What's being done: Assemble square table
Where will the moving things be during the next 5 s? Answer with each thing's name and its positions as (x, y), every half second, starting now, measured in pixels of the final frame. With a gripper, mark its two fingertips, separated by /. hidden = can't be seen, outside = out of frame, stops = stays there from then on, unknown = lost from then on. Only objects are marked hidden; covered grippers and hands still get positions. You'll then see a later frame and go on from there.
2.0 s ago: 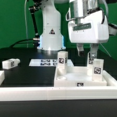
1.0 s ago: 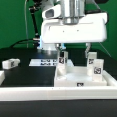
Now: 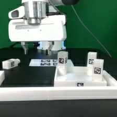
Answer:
white tagged table leg: (11, 64) (11, 64) (11, 64) (11, 64) (11, 64) (11, 64) (11, 64) (11, 64) (11, 64) (11, 64) (12, 61)
gripper: (29, 54)/(46, 55) (17, 53)/(31, 54) (15, 53)/(27, 54) (1, 54)/(12, 55) (3, 54)/(13, 56) (0, 54)/(10, 56) outside/(9, 57) (1, 59)/(11, 61) (2, 63)/(13, 66) (4, 63)/(14, 66) (7, 64)/(11, 65)

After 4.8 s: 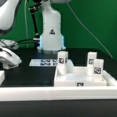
white tagged table leg: (11, 64) (12, 56) (12, 52) (13, 53) (20, 53) (26, 54) (35, 56) (42, 58) (45, 58) (49, 57) (52, 57)
gripper: (7, 64)/(12, 65) (7, 58)/(11, 59) (7, 52)/(11, 54) (8, 52)/(13, 53) (12, 53)/(17, 54) (22, 52)/(28, 53) (27, 54)/(33, 55) (39, 54)/(47, 55) (44, 54)/(52, 55) (44, 53)/(53, 55) (49, 52)/(58, 54)

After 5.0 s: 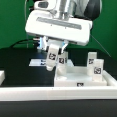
white tagged table leg: (52, 57) (51, 53) (51, 52) (52, 53) (53, 55) (54, 57) (56, 58) (57, 60) (59, 61) (61, 63) (64, 64)
gripper: (49, 52)/(58, 54) (47, 51)/(56, 53) (47, 46)/(57, 47) (47, 47)/(57, 48) (49, 52)/(58, 53) (50, 53)/(59, 53) (55, 55)/(64, 55) (54, 56)/(63, 56) (58, 57)/(68, 57) (59, 58)/(69, 58) (59, 60)/(69, 60)

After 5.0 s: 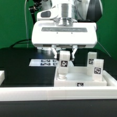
white tagged table leg: (64, 64) (64, 66) (63, 67) (63, 67) (63, 66) (63, 66) (62, 66) (60, 66) (62, 67) stops
gripper: (59, 60)/(69, 60) (59, 63)/(68, 63) (59, 63)/(68, 63) (59, 63)/(69, 64) (58, 63)/(67, 63) (58, 63)/(67, 64) (58, 63)/(67, 64) (56, 68)/(65, 69) (57, 69)/(66, 69) (53, 64)/(73, 64) (52, 61)/(73, 61)

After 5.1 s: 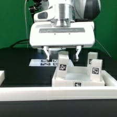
white tagged table leg: (63, 67) (63, 67) (63, 67) (63, 67) (63, 67) (62, 67) (62, 66) (62, 66) (64, 66) (67, 66) (68, 67)
gripper: (52, 61)/(73, 61) (51, 61)/(72, 59) (51, 63)/(72, 60) (49, 63)/(69, 61) (50, 63)/(71, 61) (52, 63)/(65, 62) (54, 63)/(63, 62) (58, 63)/(67, 63) (66, 63)/(72, 64) (68, 63)/(72, 65) (65, 62)/(77, 65)

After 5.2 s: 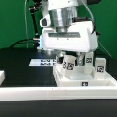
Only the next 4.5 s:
white tagged table leg: (69, 67) (69, 67) (69, 67) (68, 67) (68, 67) (66, 67) stops
gripper: (63, 63)/(77, 65) (59, 63)/(78, 64) (57, 64)/(77, 62) (61, 64)/(73, 63) (63, 64)/(72, 63) (63, 64)/(72, 64) (63, 63)/(71, 64) (65, 63)/(70, 65) (65, 63)/(72, 65) (61, 62)/(78, 64)

